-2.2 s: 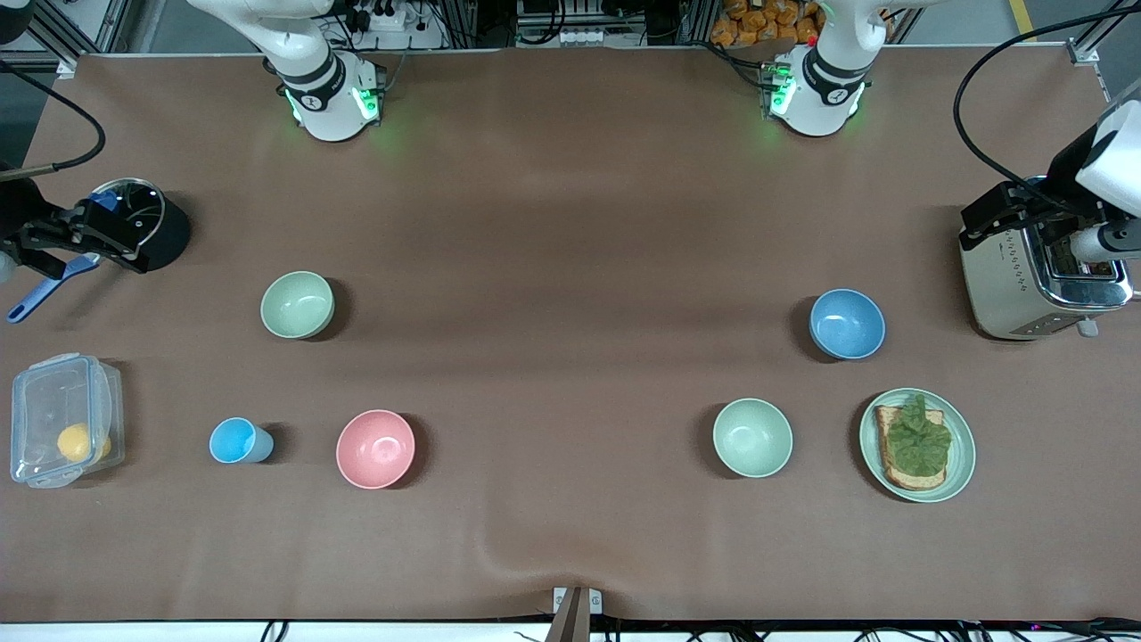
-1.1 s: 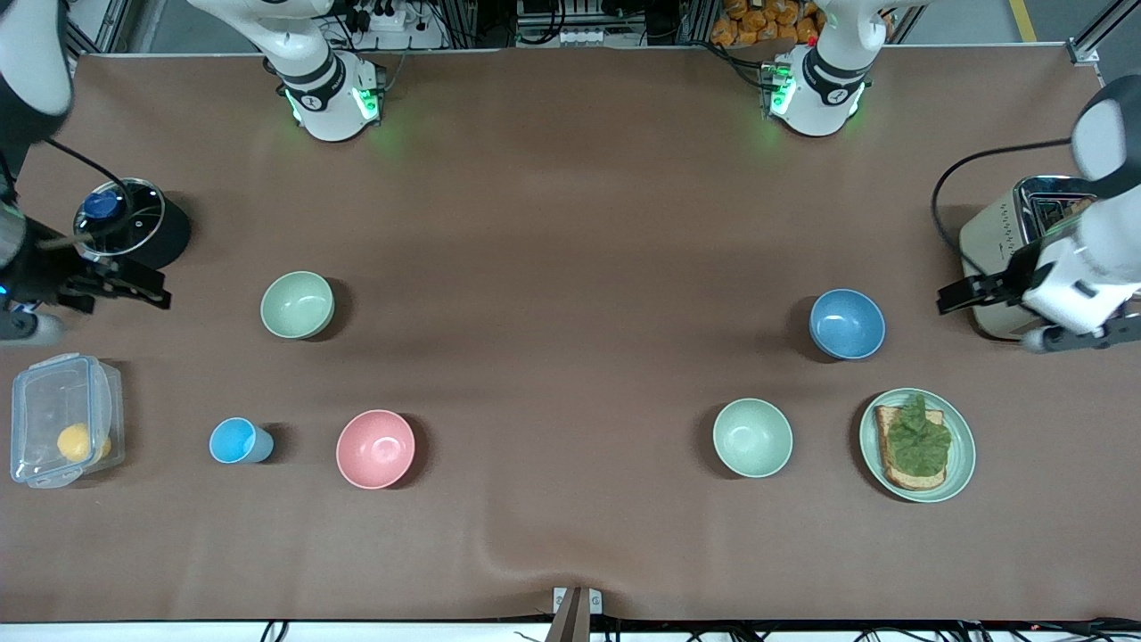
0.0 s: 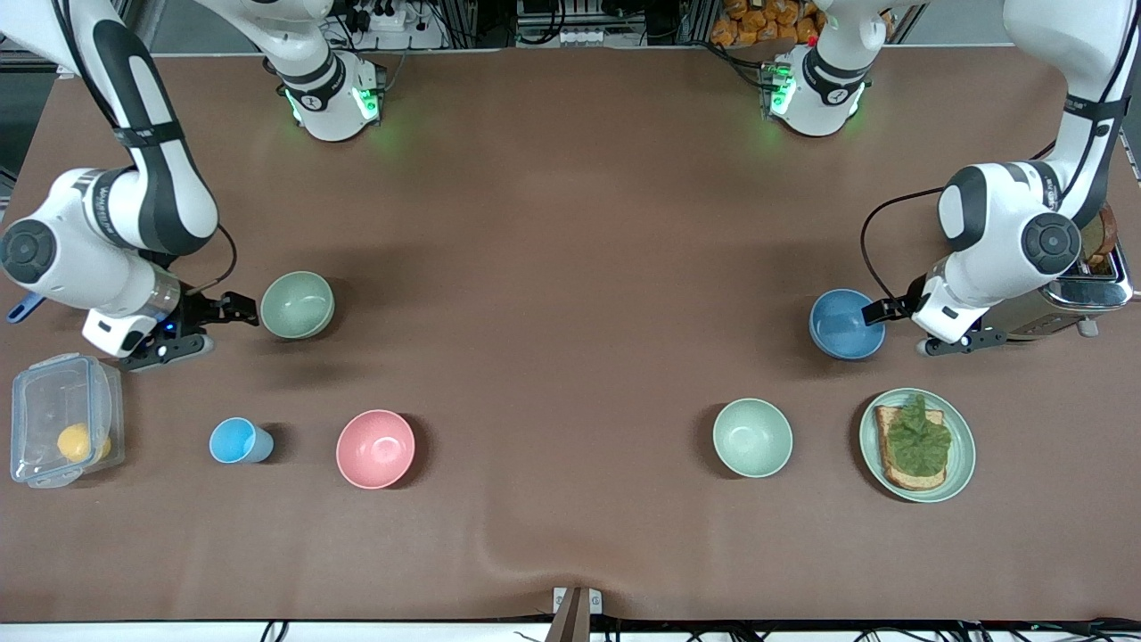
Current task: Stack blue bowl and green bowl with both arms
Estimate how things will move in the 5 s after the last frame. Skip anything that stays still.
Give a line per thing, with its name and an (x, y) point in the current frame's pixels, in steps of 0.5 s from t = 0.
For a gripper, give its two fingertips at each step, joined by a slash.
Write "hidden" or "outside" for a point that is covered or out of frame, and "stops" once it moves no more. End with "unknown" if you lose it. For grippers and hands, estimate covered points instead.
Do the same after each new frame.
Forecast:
green bowl: (296, 305) (296, 305) (296, 305) (306, 312) (385, 307) (465, 302) (517, 298) (565, 294) (577, 296) stops
blue bowl: (847, 325) (847, 325) (847, 325) (847, 325) (848, 325) (849, 326) (851, 335) (866, 337) (867, 335) (841, 335) (799, 326)
robot's left gripper: (868, 321)/(914, 314) (859, 322)/(903, 314) (863, 327)/(899, 322) (866, 329)/(895, 325) (871, 333)/(893, 329) (877, 332)/(885, 330) (881, 332)/(884, 332) (899, 337)/(901, 337) (904, 336)/(907, 336) (891, 337)/(893, 337) (815, 318)/(817, 318)
robot's right gripper: (206, 335)/(254, 321) (232, 328)/(276, 315) (248, 329)/(280, 319) (272, 325)/(274, 324) (327, 326)/(329, 326) (436, 303)/(438, 303) (488, 288)/(490, 289) (537, 282)/(539, 284) (549, 282)/(551, 284) (542, 283)/(556, 291) (508, 285)/(543, 311)

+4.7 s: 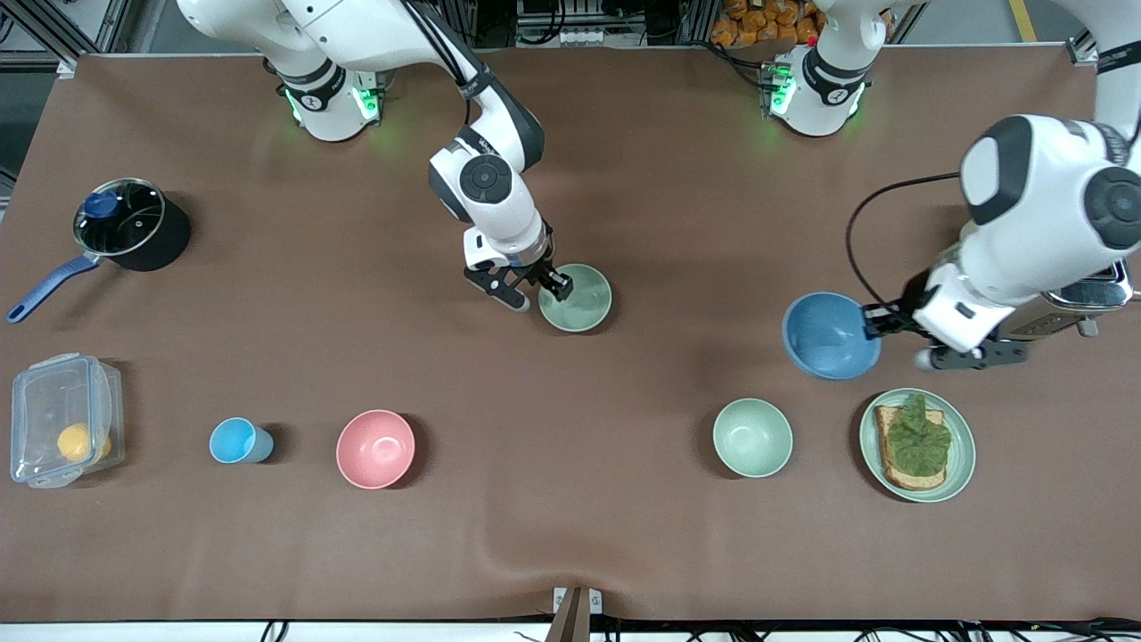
blue bowl: (831, 335) (781, 320) (731, 305) (696, 301) (662, 296) (631, 294) (603, 293) (574, 293) stops
robot's left gripper: (866, 333)/(869, 333) (798, 312)/(801, 312) (770, 303)/(773, 303) (744, 294)/(747, 294) (704, 287)/(707, 287) (647, 278)/(649, 277) (613, 283)/(615, 281) (597, 279)/(599, 278) (600, 281)/(602, 280) (589, 288)/(613, 277) (612, 305)/(655, 282)
robot's right gripper: (535, 283)/(560, 298) (487, 286)/(520, 317) (482, 290)/(503, 330) (503, 302)/(516, 343) (526, 305)/(534, 348) (527, 305)/(535, 348) (527, 306)/(535, 348) (526, 306)/(534, 349) (526, 307)/(533, 349) (525, 307)/(533, 349) (494, 300)/(509, 342)

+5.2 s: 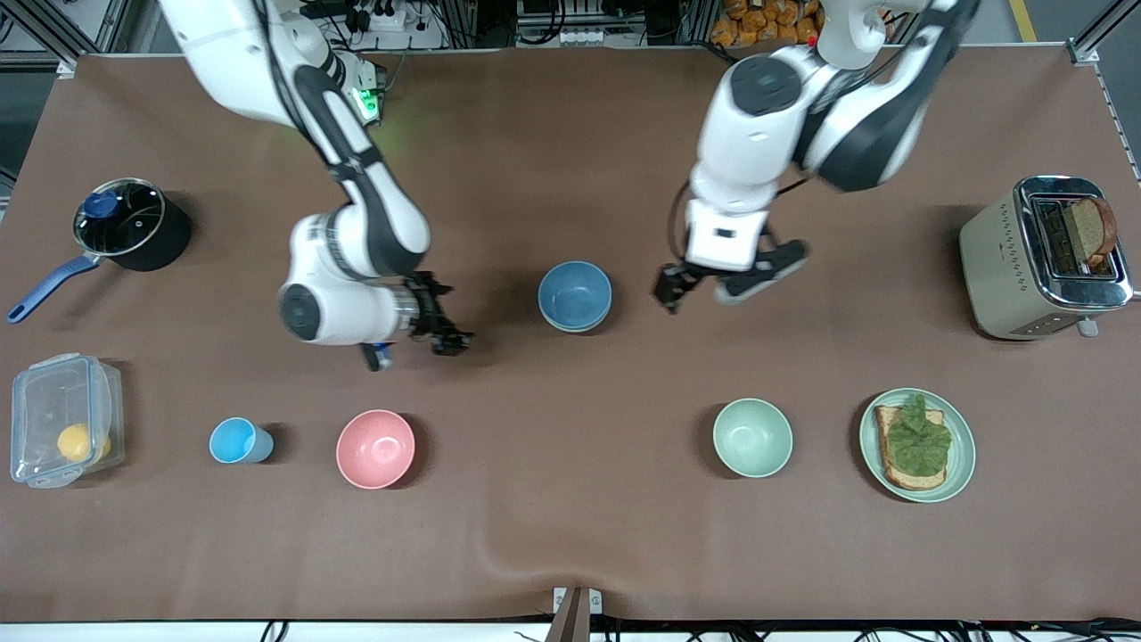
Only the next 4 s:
robot's left gripper: (675, 309)/(722, 282) (808, 298)/(866, 269) (891, 291)/(955, 270) (957, 254)/(1028, 243) (951, 233)/(1024, 229) (953, 224)/(1027, 221) (952, 222)/(1024, 220) stops
robot's right gripper: (444, 291)/(464, 334) (340, 282)/(369, 325) (221, 277)/(265, 309) (98, 291)/(155, 303) (69, 285)/(138, 290) (59, 269)/(128, 275) (61, 269)/(129, 275) (75, 263)/(142, 269) (74, 264)/(141, 270)

